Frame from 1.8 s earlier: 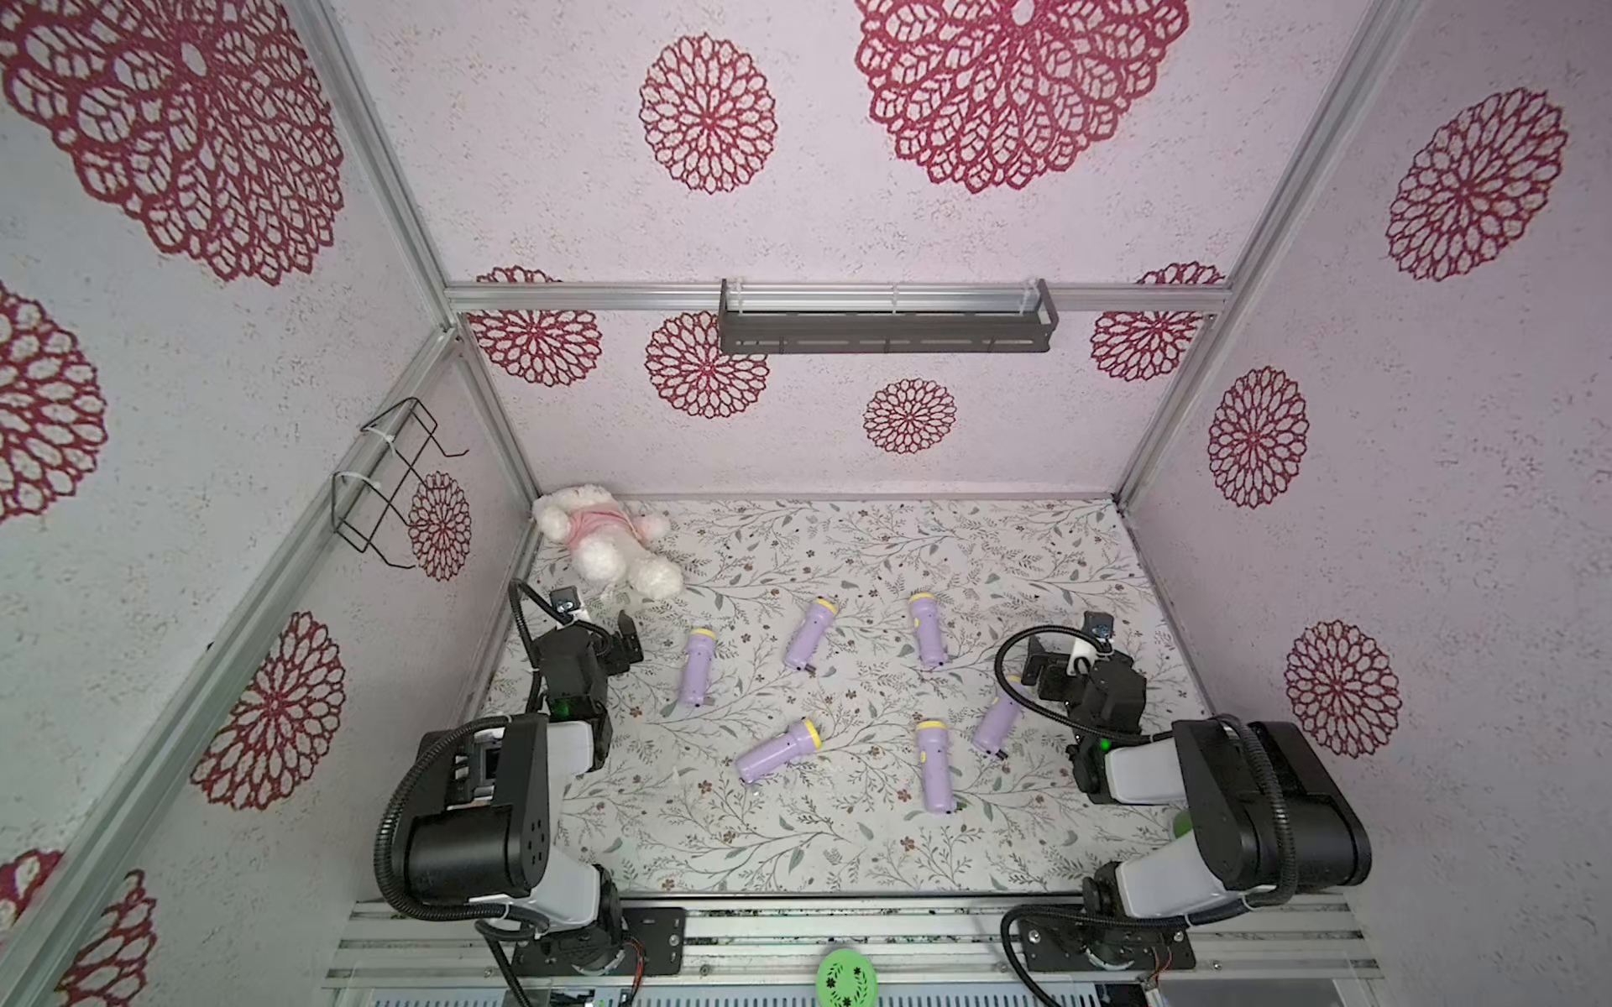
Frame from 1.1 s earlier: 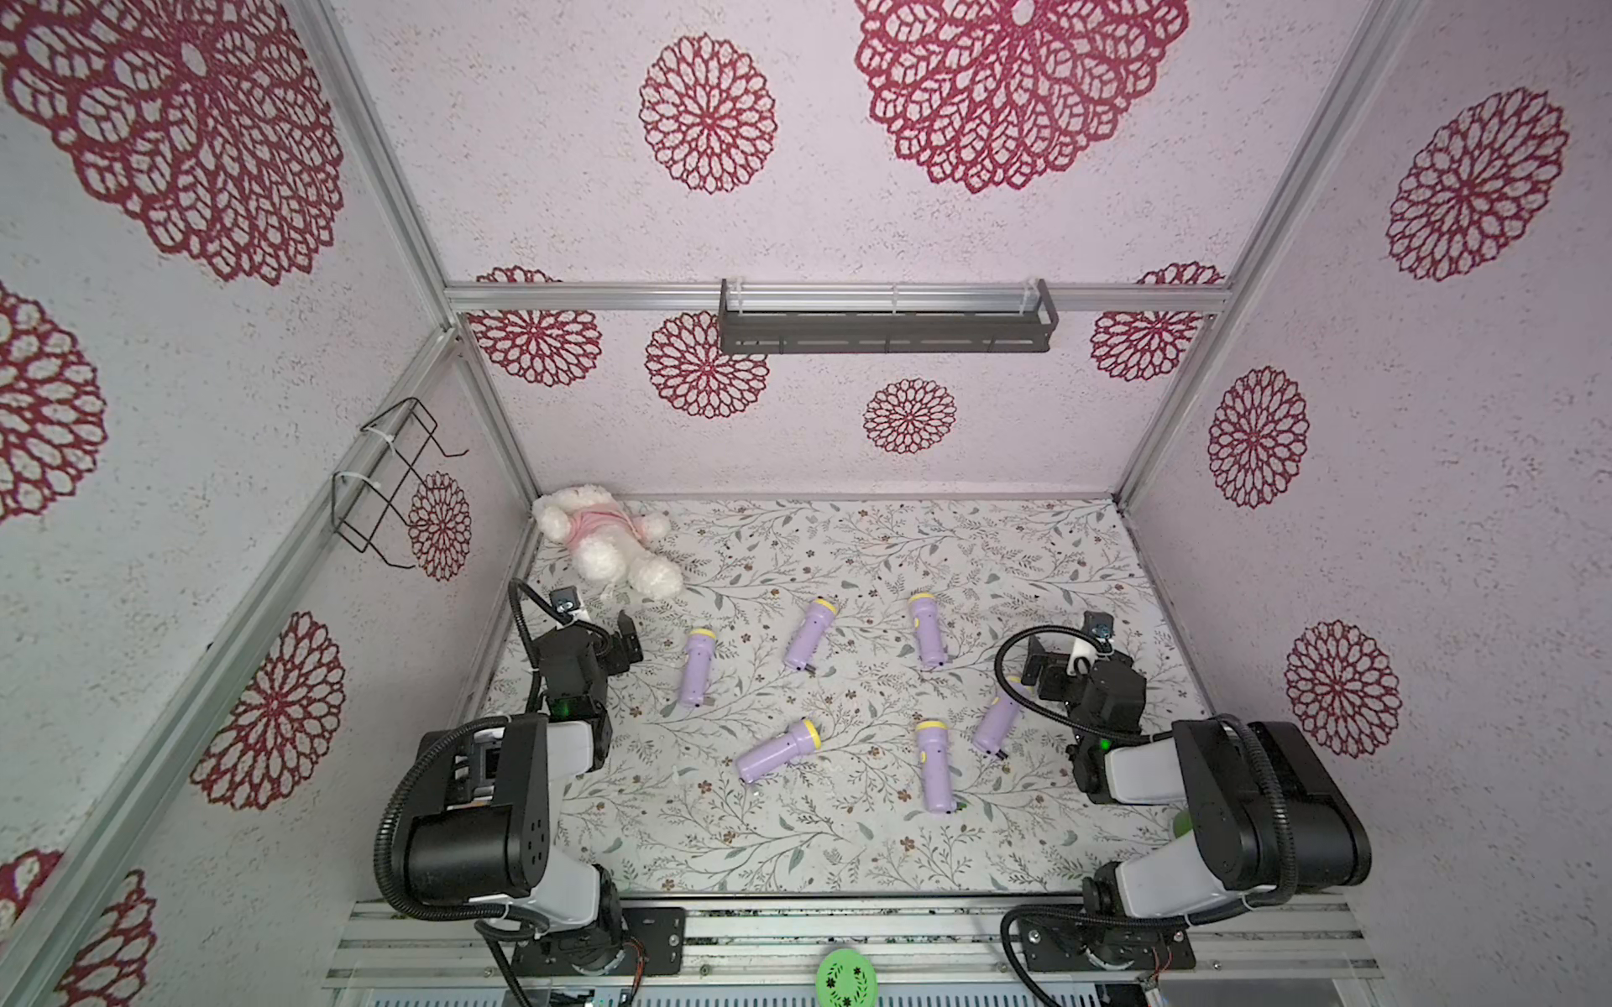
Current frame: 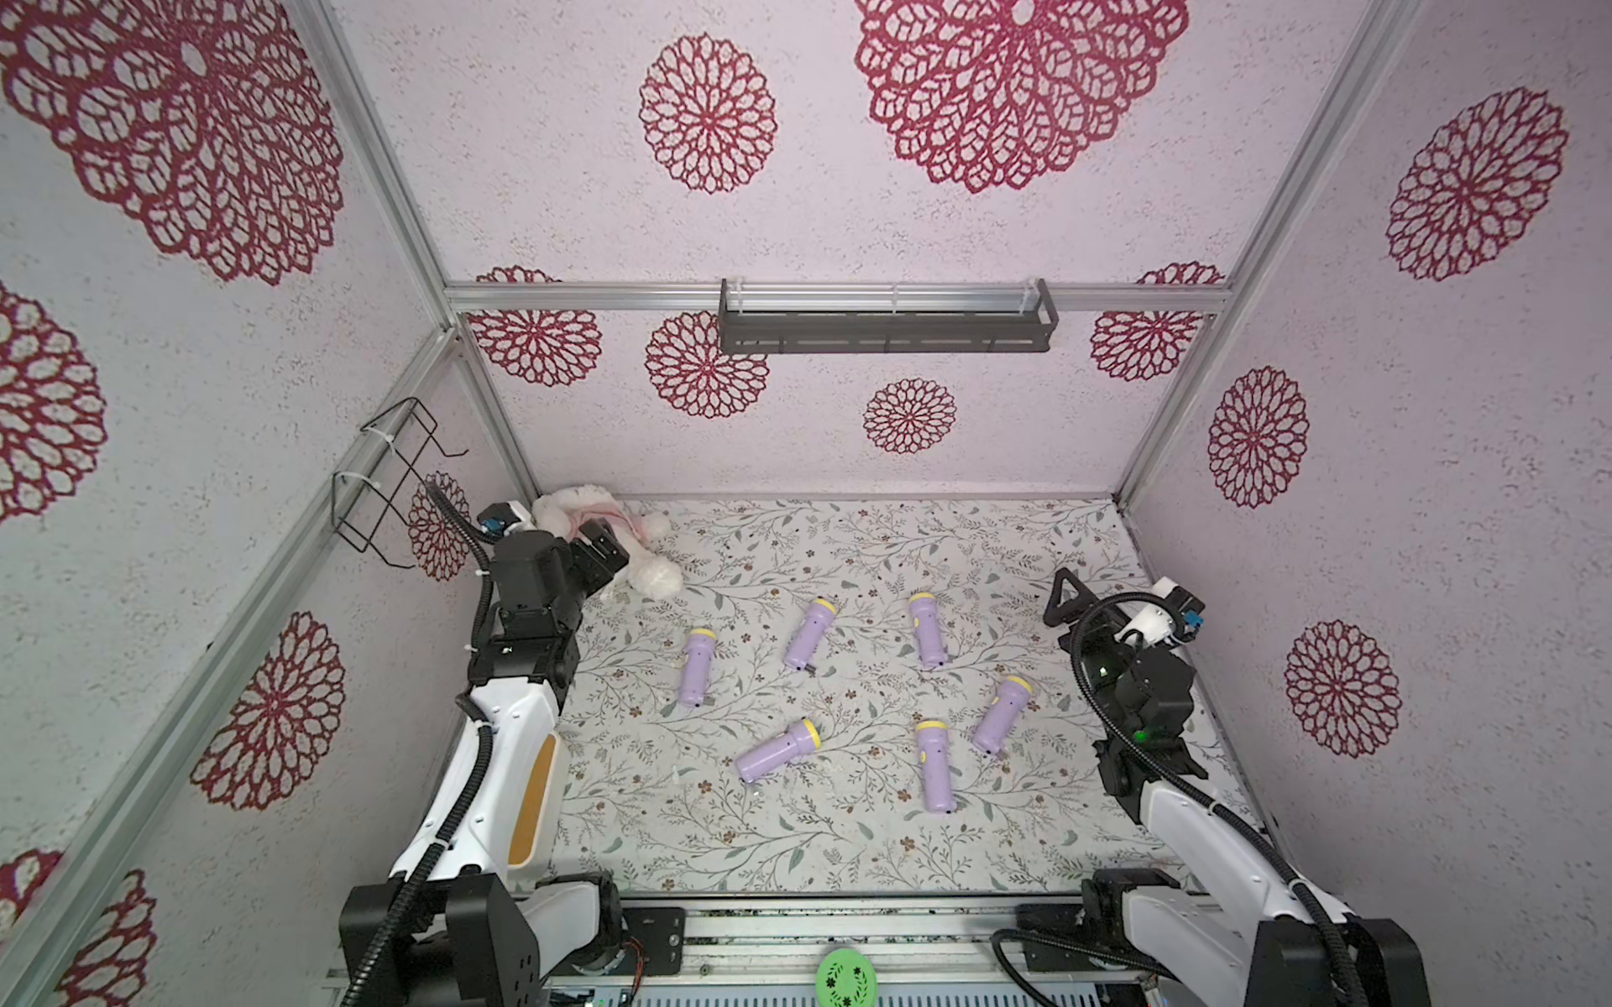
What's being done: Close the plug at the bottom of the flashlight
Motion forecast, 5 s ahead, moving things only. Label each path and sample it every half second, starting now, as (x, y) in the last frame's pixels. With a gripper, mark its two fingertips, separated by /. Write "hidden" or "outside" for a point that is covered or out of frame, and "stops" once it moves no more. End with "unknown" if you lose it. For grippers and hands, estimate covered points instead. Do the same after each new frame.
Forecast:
purple flashlight with yellow rim: (698, 665) (698, 665) (698, 665) (698, 665) (698, 665) (698, 665) (698, 665) (703, 665) hidden (728, 589) (739, 571)
robot's left gripper: (557, 564)/(608, 525) (601, 616)/(658, 580) (642, 672)/(697, 641) (654, 688)/(711, 662) (666, 676)/(718, 661) (674, 684)/(717, 676) (680, 681)/(714, 675) (687, 683)/(714, 679) (688, 683)/(711, 680) (712, 613)/(737, 607) (752, 578)/(772, 566)
robot's right gripper: (1061, 571)/(1100, 600) (1002, 592)/(1049, 620) (952, 645)/(1007, 663) (932, 667)/(989, 676) (926, 671)/(983, 678) (924, 673)/(980, 679) (924, 683)/(980, 689) (923, 681)/(978, 687) (919, 685)/(974, 690) (896, 679)/(948, 679) (868, 640)/(897, 646)

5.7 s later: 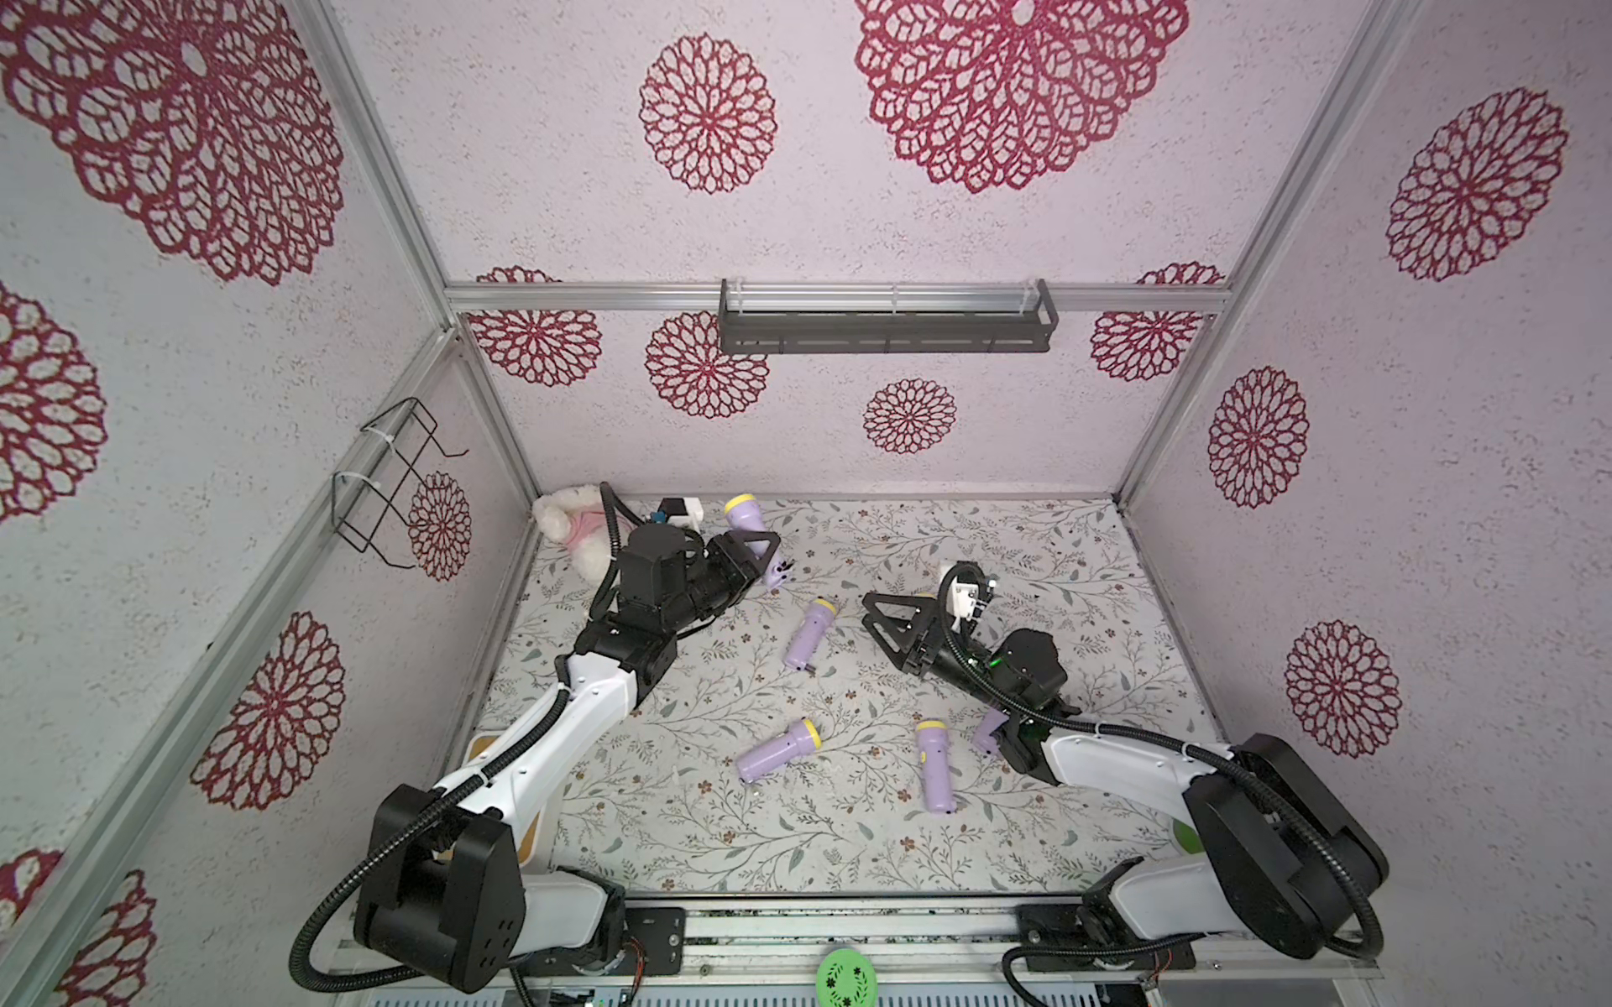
robot's right gripper: (865, 598)/(864, 618) (855, 592)/(847, 619) (832, 579)/(823, 609) (817, 570)/(811, 601) (808, 576)/(803, 607) stops

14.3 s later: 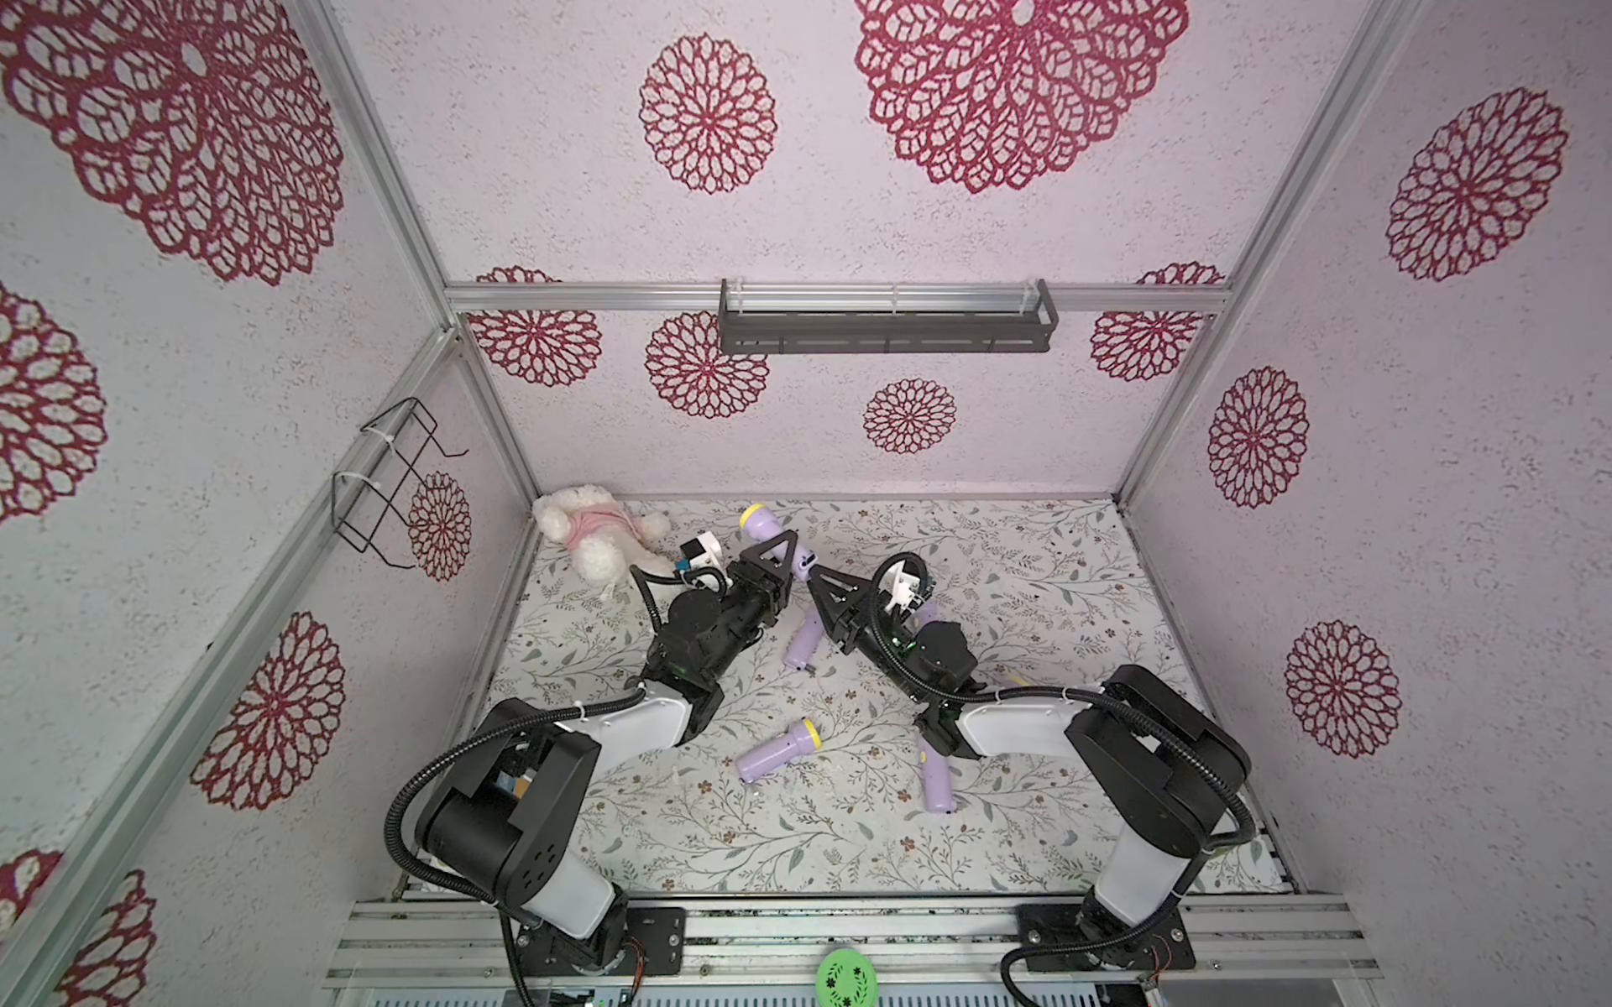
purple flashlight with yellow rim: (773, 541) (773, 539) (777, 539) hidden (725, 617) stops
robot's left gripper: (798, 551)/(798, 536) (798, 547)/(797, 532) (798, 552)/(800, 537) (728, 556)/(746, 540) (704, 631)/(727, 626) (713, 649)/(736, 649) (713, 638)/(735, 638) (702, 634)/(758, 639) (759, 596)/(822, 605) (766, 632)/(826, 643) (785, 638)/(831, 649)
robot's right gripper: (812, 569)/(810, 580) (811, 571)/(810, 581) (816, 575)/(816, 590) (878, 586)/(901, 596) (916, 661)/(969, 658) (912, 686)/(967, 677) (910, 693)/(965, 686) (914, 695)/(970, 690) (935, 689)/(996, 691) stops

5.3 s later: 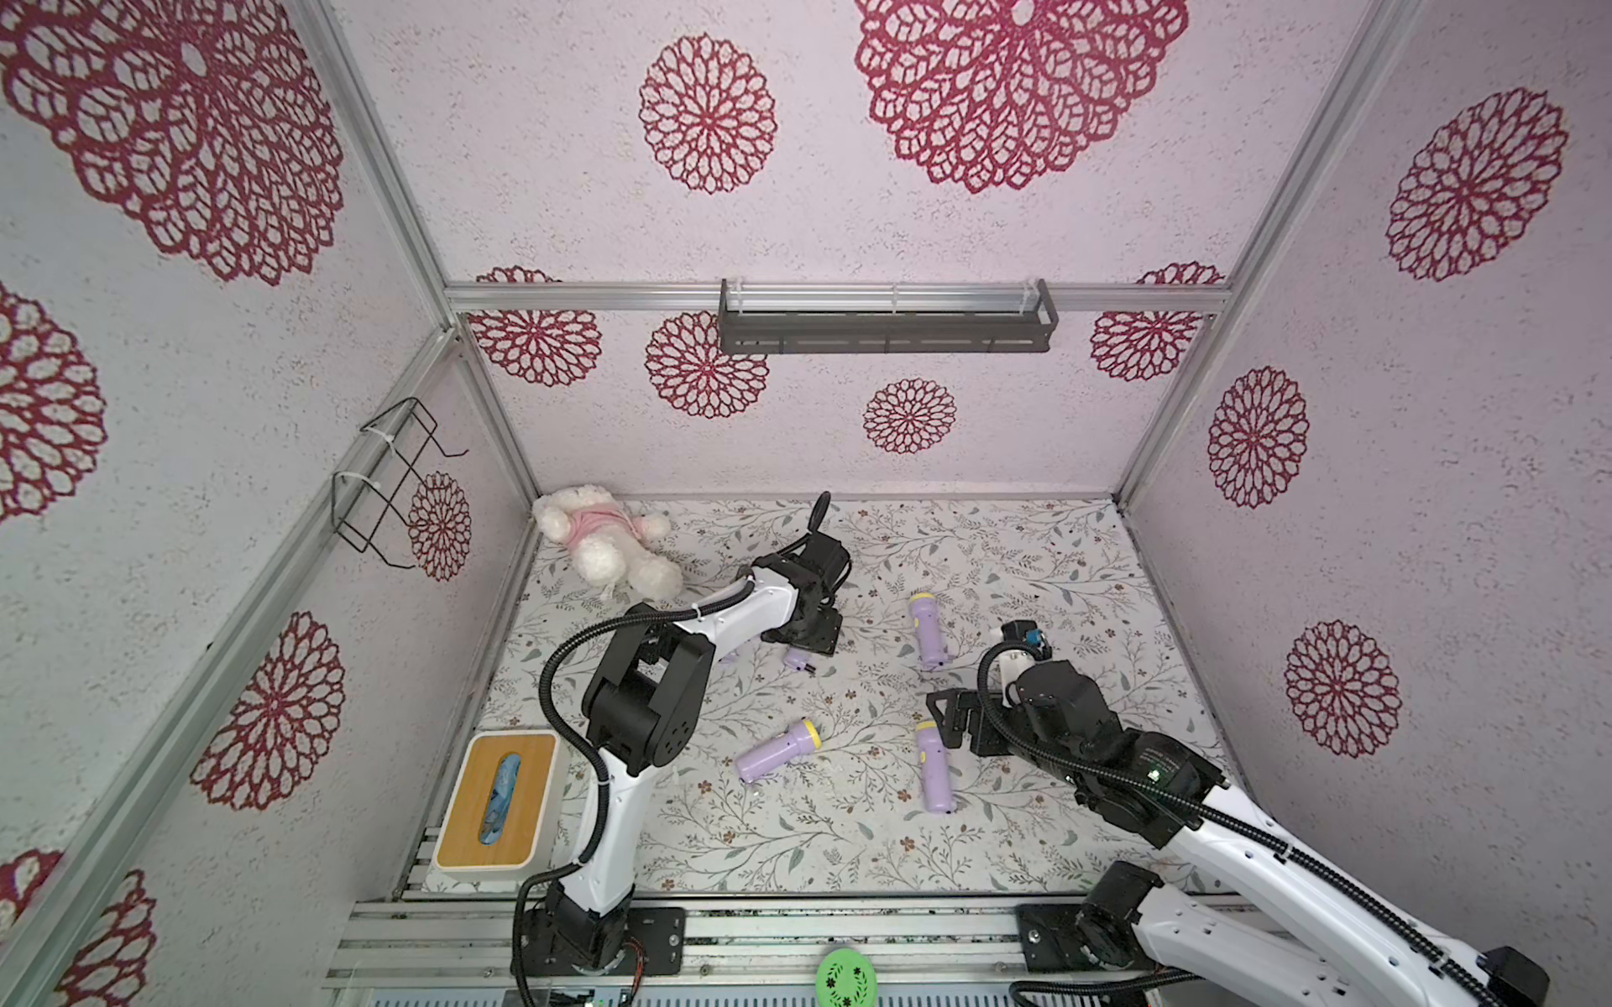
purple flashlight with yellow rim: (811, 632) (811, 632) (811, 632) (811, 632) (814, 625) (829, 577) (835, 554) (844, 551) (861, 547) stops
robot's left gripper: (784, 635)/(824, 644) (783, 639)/(816, 645) (792, 644)/(821, 649) (795, 642)/(818, 646) (796, 641)/(819, 643) (834, 579)/(856, 574) (831, 577)/(846, 565) (844, 570)/(856, 557) (870, 562)/(879, 547) stops
robot's right gripper: (930, 700)/(992, 700) (933, 702)/(994, 703) (933, 708)/(994, 710) (931, 708)/(991, 713) (929, 710)/(989, 715) (901, 683)/(954, 690) (918, 621)/(945, 643) (931, 609)/(941, 634) (917, 604)/(912, 629) (903, 601)/(899, 623) (900, 589)/(892, 608)

